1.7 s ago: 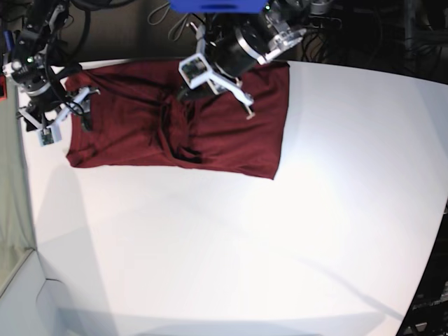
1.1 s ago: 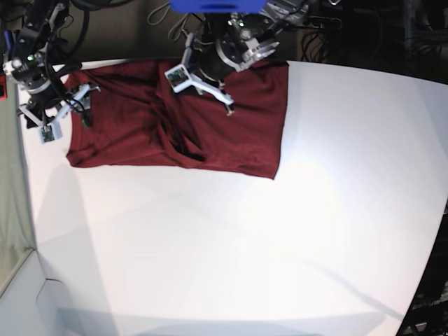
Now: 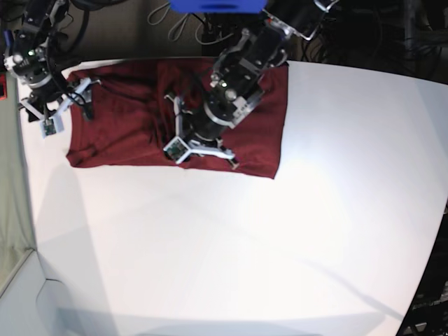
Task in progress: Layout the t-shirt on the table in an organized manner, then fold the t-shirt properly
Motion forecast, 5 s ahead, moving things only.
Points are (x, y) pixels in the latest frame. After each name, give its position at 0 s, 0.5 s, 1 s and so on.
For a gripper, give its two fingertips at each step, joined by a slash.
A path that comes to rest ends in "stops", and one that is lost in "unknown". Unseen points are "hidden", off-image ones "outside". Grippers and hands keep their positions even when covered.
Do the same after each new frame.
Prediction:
dark red t-shirt: (179, 116) (179, 116) (179, 116) (179, 116) (179, 116) (180, 116) (185, 116) (190, 116) (205, 117) (227, 115) (243, 118)
robot's left gripper: (181, 154)/(180, 154) (160, 170)/(160, 170) (219, 165)/(218, 165) (261, 154)/(261, 154) (277, 149)/(277, 149) (310, 153)/(310, 153) (311, 137)/(311, 137) (310, 136)/(310, 136) (298, 129)/(298, 129) (295, 127)/(295, 127) (299, 121)/(299, 121)
robot's right gripper: (92, 121)/(64, 128) (91, 112)/(64, 119) (68, 115)/(43, 115) (81, 120)/(56, 119) (89, 131)/(64, 130) (106, 136)/(81, 136) (118, 139)/(110, 140) (117, 143)/(115, 144) (138, 154)/(136, 155) (211, 138)/(209, 140) (269, 145)/(267, 147)

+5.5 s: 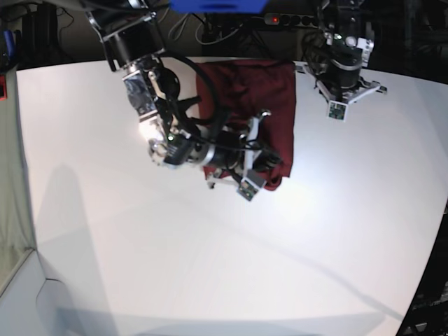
dark red t-shirt: (248, 120) (254, 119) (257, 119) (257, 119) (257, 119) (258, 119) (261, 116) (264, 114) stops
robot's left gripper: (332, 109)/(332, 109) (336, 102)/(336, 102) (342, 97)/(342, 97) (362, 103)/(361, 103) (362, 106)/(362, 106) (362, 106)/(362, 106) (386, 115)/(386, 115) (403, 115)/(403, 115) (402, 112)/(390, 113) (398, 108)/(386, 109) (398, 107)/(386, 108)
robot's right gripper: (278, 161)/(276, 163) (300, 150)/(297, 154) (298, 161)/(287, 176) (241, 145)/(227, 157) (239, 133)/(222, 147) (233, 135)/(231, 136) (290, 74)/(290, 76) (302, 53)/(297, 69) (268, 112)/(258, 129) (262, 144)/(244, 169) (289, 149)/(273, 174)

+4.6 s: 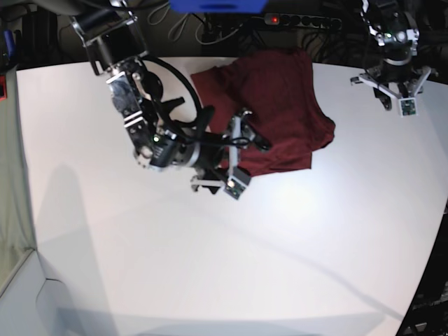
dark red t-shirt: (264, 113) (264, 113) (264, 113) (263, 114) (260, 117) (258, 118) (258, 118) (258, 118) (242, 120) (226, 127) (212, 146)
robot's left gripper: (398, 108)/(386, 109) (399, 107)/(387, 108) (398, 104)/(386, 105) (399, 108)/(387, 110) (397, 107)/(385, 108) (397, 110)/(385, 112) (372, 118)/(352, 122) (341, 134)/(310, 140) (288, 135)/(261, 139) (254, 149)/(251, 150) (233, 183)/(230, 181)
robot's right gripper: (268, 148)/(249, 173) (296, 147)/(280, 172) (287, 149)/(271, 171) (279, 159)/(278, 161) (273, 178)/(272, 179) (267, 171)/(260, 181) (210, 201)/(195, 212) (168, 186)/(153, 195) (133, 184)/(117, 192) (103, 182)/(86, 189) (77, 171)/(59, 176)

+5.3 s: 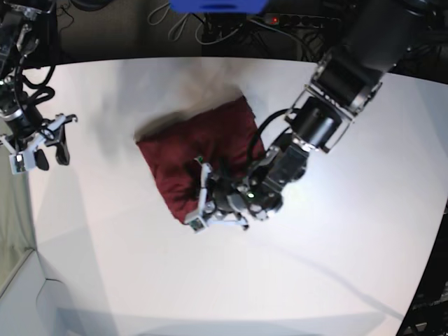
dark red t-shirt: (204, 158) (181, 169) (182, 171) (183, 176) (184, 176) (189, 174) (196, 171) stops
robot's left gripper: (203, 196)/(200, 192) (171, 196)/(170, 192) (183, 225)/(175, 196) (243, 264)/(221, 239) (340, 186)/(311, 168) (416, 150)/(385, 142) (437, 120)/(411, 114) (394, 47)/(394, 47) (344, 3)/(343, 3) outside (292, 5)/(292, 5)
robot's right gripper: (68, 166)/(50, 170) (62, 151)/(45, 156) (65, 151)/(47, 156) (92, 161)/(76, 166) (126, 167)/(111, 172) (159, 137)/(144, 146) (131, 141)/(115, 148) (64, 92)/(63, 92) (87, 34)/(86, 34) (141, 1)/(141, 1) outside

